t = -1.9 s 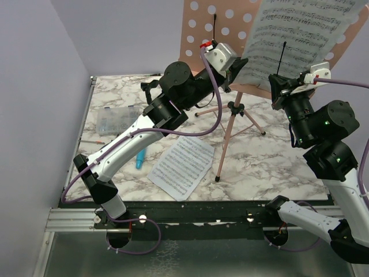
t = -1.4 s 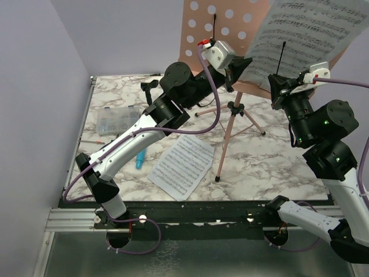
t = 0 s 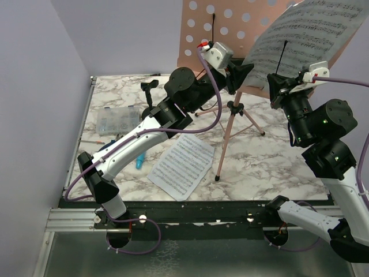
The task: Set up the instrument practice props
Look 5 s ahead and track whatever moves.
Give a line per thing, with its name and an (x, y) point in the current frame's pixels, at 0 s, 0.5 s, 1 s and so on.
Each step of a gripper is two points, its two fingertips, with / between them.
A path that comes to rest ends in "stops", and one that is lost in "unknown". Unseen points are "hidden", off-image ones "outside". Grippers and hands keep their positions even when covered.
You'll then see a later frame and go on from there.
sheet music page: (306, 44) (295, 38) (294, 39) (294, 40) stops
robot's left gripper: (247, 59)/(252, 63) (241, 55)/(254, 65) (235, 52)/(256, 69) (231, 56)/(252, 73) (220, 65)/(240, 84) (208, 88)/(227, 106) (201, 125)/(217, 139) (193, 144)/(210, 149) (179, 151)/(196, 149) (161, 147)/(177, 142) (160, 149)/(177, 145)
robot's right gripper: (269, 74)/(271, 73) (267, 74)/(271, 73) (265, 75)/(275, 72) (269, 74)/(283, 72) (271, 73)/(285, 72) (278, 79)/(301, 77) (270, 99)/(294, 90) (232, 137)/(247, 126) (226, 150)/(240, 145) (225, 150)/(240, 149) (222, 147)/(237, 144)

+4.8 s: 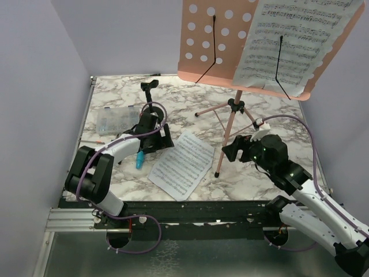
sheet music page: (182, 166) (185, 169) (188, 172) stops
robot's left gripper: (157, 150)/(174, 145) (167, 150)/(182, 146) (174, 158)/(188, 154) (174, 161)/(186, 157) (176, 160)/(187, 158) (174, 160)/(184, 158) (179, 159)/(188, 158) (182, 161)/(186, 160) (171, 162)/(179, 161) (171, 164)/(176, 163) (173, 160)/(173, 160)
robot's right gripper: (223, 147)/(239, 145) (221, 144)/(237, 140) (220, 141)/(235, 136) (219, 140)/(234, 136) (218, 139)/(234, 135) (217, 139)/(233, 135) (217, 138)/(232, 133) stops

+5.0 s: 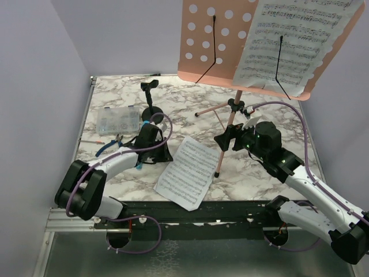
sheet music page: (188, 173) (180, 160) (188, 170) (190, 173) (190, 173) (190, 172) (190, 171) (189, 159) (188, 139) (184, 136) (184, 134)
robot's left gripper: (173, 160)/(173, 160) (170, 137)/(170, 137) (162, 131)/(171, 132) (163, 162)/(177, 160) (164, 172)/(177, 168) (178, 165)/(185, 163) (182, 165)/(186, 163) (186, 160)/(186, 160) (183, 138)/(183, 138) (173, 136)/(173, 136) (173, 134)/(173, 134)
robot's right gripper: (215, 137)/(230, 132) (212, 137)/(227, 131) (211, 138)/(224, 129) (211, 139)/(224, 131) (211, 140)/(224, 132) (211, 139)/(225, 131) (211, 139)/(225, 131) (211, 139)/(224, 131) (212, 138)/(225, 130) (211, 138)/(221, 127) (202, 137)/(205, 125)

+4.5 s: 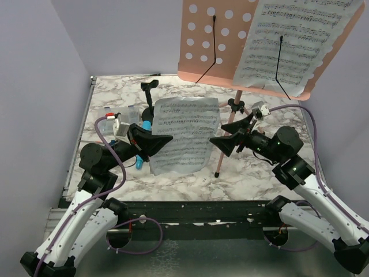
sheet music page: (184, 136) (184, 134) (184, 133) (185, 130) (190, 121) (195, 110) (213, 86) (250, 67) (278, 63) (279, 61) (276, 60)
robot's left gripper: (173, 135)/(173, 135) (173, 133)/(173, 133) (173, 133)/(173, 133) (174, 132)/(174, 132) (171, 125)/(176, 138) (172, 117)/(181, 135) (174, 97)/(185, 117) (178, 73)/(189, 87) (188, 58)/(196, 66) (213, 61)/(221, 68) (210, 54)/(218, 59)
robot's right gripper: (211, 138)/(221, 126) (201, 136)/(205, 125) (196, 134)/(196, 129) (193, 135)/(192, 134) (193, 133)/(193, 133) (200, 122)/(200, 122) (217, 99)/(217, 99) (248, 85)/(248, 85) (275, 82)/(275, 82) (276, 81)/(276, 81) (270, 78)/(270, 78)

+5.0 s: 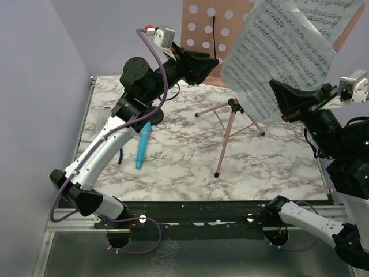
sheet music page: (276, 60) (270, 54) (263, 48) (250, 41) (238, 37) (223, 35) (217, 35) stops
robot's left gripper: (210, 55)/(218, 59) (217, 58)/(219, 59) (218, 58)/(218, 59) (217, 60)/(217, 60) (218, 63)/(218, 63) stops
robot's right gripper: (270, 78)/(270, 78) (263, 71)/(263, 71) (260, 61)/(260, 61) (251, 54)/(251, 54) (242, 46)/(242, 46) (228, 46)/(228, 46) (222, 47)/(222, 47) (221, 50)/(226, 46) (230, 56)/(238, 51) (239, 56)/(243, 54) (239, 53)/(239, 52)

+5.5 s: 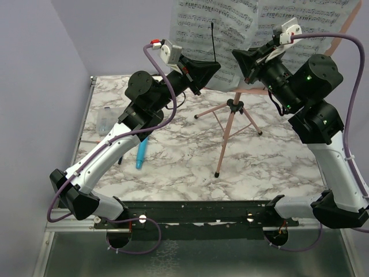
robot's left gripper: (220, 64)/(220, 64) (219, 63)/(222, 66) (216, 65)/(225, 73) (215, 65)/(224, 74) (214, 65)/(224, 74) (213, 66)/(225, 77) (209, 66)/(224, 82) (208, 68)/(223, 86) (197, 82)/(212, 102) (185, 101)/(201, 116) (173, 115)/(192, 121)
robot's right gripper: (233, 50)/(233, 50) (228, 50)/(228, 50) (228, 50)/(228, 50) (231, 48)/(231, 48) (233, 46)/(236, 44) (239, 49)/(246, 46) (244, 53)/(259, 45) (234, 60)/(257, 48) (228, 74)/(250, 60) (211, 109)/(223, 90) (205, 141)/(215, 125)

